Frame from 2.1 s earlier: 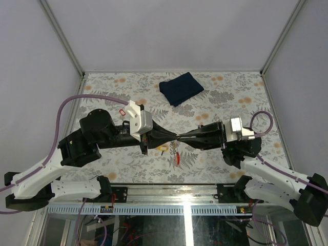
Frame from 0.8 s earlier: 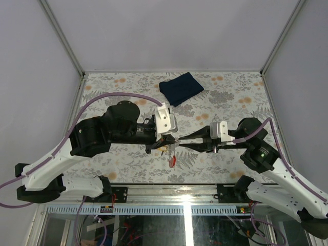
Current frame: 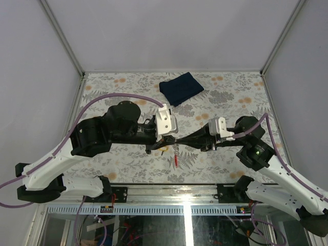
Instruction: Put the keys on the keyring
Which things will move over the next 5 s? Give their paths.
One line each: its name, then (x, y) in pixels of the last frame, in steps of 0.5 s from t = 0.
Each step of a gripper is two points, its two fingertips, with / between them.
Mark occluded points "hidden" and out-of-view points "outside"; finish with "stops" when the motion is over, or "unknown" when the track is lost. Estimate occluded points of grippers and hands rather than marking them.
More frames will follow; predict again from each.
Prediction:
metal keyring holder with red handle: (176, 153) (173, 149) (176, 150) (172, 148) (171, 147) (169, 147) (169, 148) (168, 148) (173, 142) (162, 134) (162, 132)
robot's left gripper: (175, 140)/(176, 142) (158, 138)/(159, 144) (163, 135)/(164, 142) (163, 133)/(164, 139) (165, 132)/(166, 137) (168, 134)/(169, 139) (169, 135)/(169, 138) (169, 135)/(169, 136) (171, 129)/(171, 130) (162, 121)/(162, 122) (160, 119)/(161, 120)
robot's right gripper: (176, 141)/(176, 141) (178, 139)/(178, 139) (177, 136)/(177, 136) (172, 135)/(172, 135) (172, 136)/(172, 136) (170, 135)/(170, 135) (169, 135)/(169, 135) (169, 136)/(169, 136) (176, 134)/(177, 123) (182, 134)/(187, 124) (179, 143)/(187, 139)

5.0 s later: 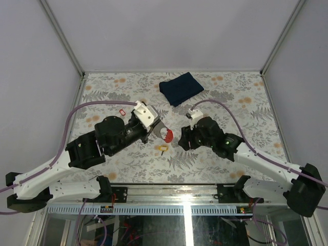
metal keyring holder with red handle: (162, 132) (160, 133) (159, 133) (159, 133) (158, 135) (158, 135) (158, 135) (159, 136) (159, 135) (155, 136) (157, 134)
key with yellow tag: (162, 150) (162, 150) (162, 150) (162, 150) (168, 142) (171, 152) (174, 160) stops
robot's left gripper: (160, 119)/(161, 120) (158, 119)/(158, 119) (157, 120)/(157, 120) (156, 120)/(156, 121) (155, 123)/(156, 124) (154, 123)/(155, 123) (156, 123)/(157, 124) (157, 124)/(157, 124) (156, 124)/(157, 124) (152, 121)/(152, 121) (154, 122)/(155, 123)
robot's right gripper: (179, 143)/(187, 139) (170, 149)/(175, 147) (166, 147)/(170, 147) (167, 147)/(167, 147) (170, 139)/(170, 139) (175, 149)/(175, 149) (175, 155)/(177, 154) (176, 155)/(179, 153) (174, 154)/(178, 151) (175, 155)/(179, 151) (176, 158)/(179, 154)

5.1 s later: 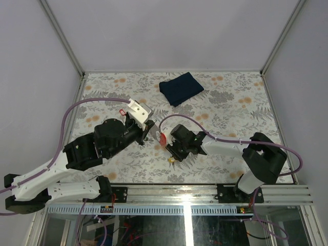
key with yellow tag: (173, 160) (173, 160) (173, 160) (174, 158) (175, 151) (176, 144) hidden (193, 165) (191, 166) (189, 167) (186, 166)
robot's left gripper: (154, 122)/(155, 123) (154, 122)/(154, 123) (153, 122)/(154, 123) (153, 122)/(154, 123) (150, 121)/(151, 122) (154, 124)/(154, 124) (155, 123)/(155, 124) (151, 123)/(151, 123) (148, 122)/(148, 122) stops
robot's right gripper: (176, 159)/(178, 154) (174, 158)/(176, 156) (174, 157)/(175, 155) (174, 155)/(174, 155) (175, 151)/(175, 151) (177, 139)/(177, 139) (178, 141)/(178, 141) (192, 160)/(192, 160) (191, 164)/(191, 164) (186, 162)/(186, 162) (179, 159)/(179, 159)

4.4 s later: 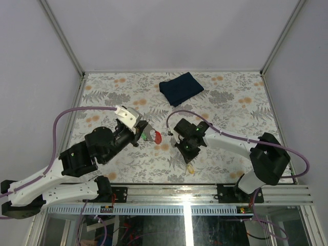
metal keyring holder with red handle: (153, 134) (153, 135) (152, 135) (152, 136) (153, 136) (152, 136) (152, 136) (153, 136) (154, 136) (160, 138) (167, 134)
key with yellow tag: (190, 168) (186, 166) (183, 165) (181, 165) (181, 165) (180, 166) (180, 166) (179, 165) (179, 144) (179, 130) (182, 125)
robot's left gripper: (147, 122)/(148, 122) (146, 124)/(147, 124) (146, 124)/(147, 124) (148, 124)/(149, 125) (148, 124)/(149, 125) (148, 125)/(149, 125) (148, 125)/(149, 125) (148, 125)/(149, 125) (148, 124)/(149, 124) (157, 126)/(157, 126) (165, 121)/(165, 121)
robot's right gripper: (187, 162)/(187, 162) (180, 159)/(180, 159) (177, 158)/(180, 156) (178, 161)/(182, 158) (178, 160)/(180, 159) (177, 160)/(180, 159) (177, 160)/(179, 160) (177, 159)/(177, 159) (178, 138)/(178, 138) (182, 125)/(182, 125) (186, 120)/(186, 120)

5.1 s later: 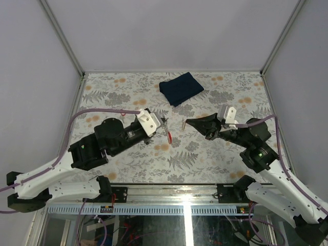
metal keyring holder with red handle: (168, 131) (173, 133) (178, 135) (180, 137) (181, 137) (182, 137) (183, 137) (180, 134) (182, 134) (178, 140) (164, 145)
key with yellow tag: (183, 125) (187, 127) (190, 129) (184, 128) (182, 128) (181, 128) (181, 128) (182, 126) (183, 125) (177, 130) (168, 137)
robot's left gripper: (166, 119)/(166, 120) (171, 117)/(172, 118) (176, 123)/(176, 124) (176, 122)/(176, 123) (177, 123)/(178, 123) (178, 123)/(179, 124) (179, 124)/(179, 124) (179, 124)/(179, 124) (179, 124)/(179, 124) (180, 125)/(180, 126) (168, 132)/(168, 133)
robot's right gripper: (187, 120)/(187, 120) (189, 120)/(189, 120) (192, 124)/(192, 124) (186, 125)/(186, 125) (184, 124)/(184, 124) (183, 123)/(183, 123) (183, 123)/(183, 123) (184, 120)/(184, 120) (184, 119)/(184, 119) (183, 122)/(184, 118) (187, 131)/(188, 126)

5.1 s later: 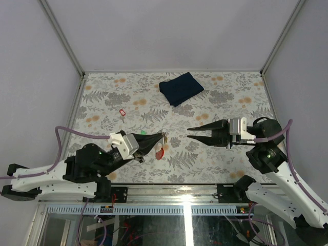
metal keyring holder with red handle: (160, 147) (168, 153) (168, 157) (174, 160) (172, 159) (170, 159) (176, 153) (180, 150) (181, 149) (176, 151) (173, 154)
key with yellow tag: (165, 139) (166, 146) (170, 150) (173, 152) (173, 153) (174, 152) (181, 143) (188, 141) (191, 143) (187, 147) (185, 149)
robot's left gripper: (165, 136)/(165, 137) (163, 144)/(164, 145) (168, 147)/(168, 148) (170, 149)/(170, 150) (171, 150)/(171, 151) (171, 150)/(171, 150) (169, 141)/(171, 147) (171, 133)/(178, 148) (167, 129)/(170, 142) (175, 136)/(175, 145) (177, 138)/(177, 144)
robot's right gripper: (187, 134)/(187, 129) (179, 134)/(178, 126) (175, 145)/(173, 137) (173, 148)/(170, 141) (171, 150)/(169, 146) (170, 148)/(170, 148) (179, 139)/(179, 139) (187, 136)/(187, 136) (187, 139)/(187, 139) (181, 143)/(181, 143) (179, 142)/(179, 142)

